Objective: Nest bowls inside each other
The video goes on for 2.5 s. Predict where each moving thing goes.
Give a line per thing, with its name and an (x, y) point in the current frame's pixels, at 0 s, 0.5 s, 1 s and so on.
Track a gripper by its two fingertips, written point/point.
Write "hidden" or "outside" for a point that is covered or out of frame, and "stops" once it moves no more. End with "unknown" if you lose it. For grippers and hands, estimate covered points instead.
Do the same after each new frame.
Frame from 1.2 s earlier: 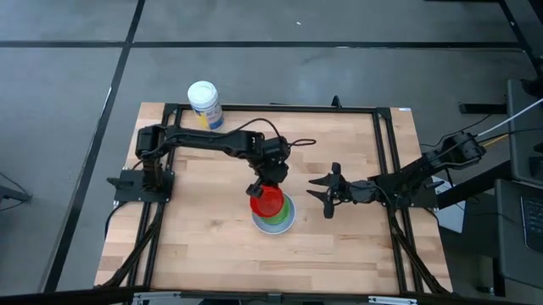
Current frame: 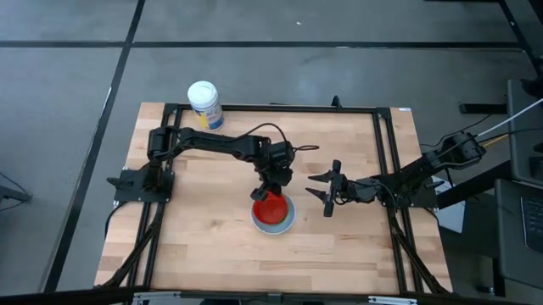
robot's left gripper: (280, 196)/(279, 197) (288, 187)/(283, 193) (291, 161)/(287, 169) (235, 133)/(233, 142) (226, 127)/(226, 135) (220, 128)/(221, 135)
robot's right gripper: (306, 188)/(308, 178) (306, 189)/(308, 179) (314, 188)/(317, 177) (363, 184)/(365, 170) (365, 191)/(367, 178) (381, 144)/(384, 133)

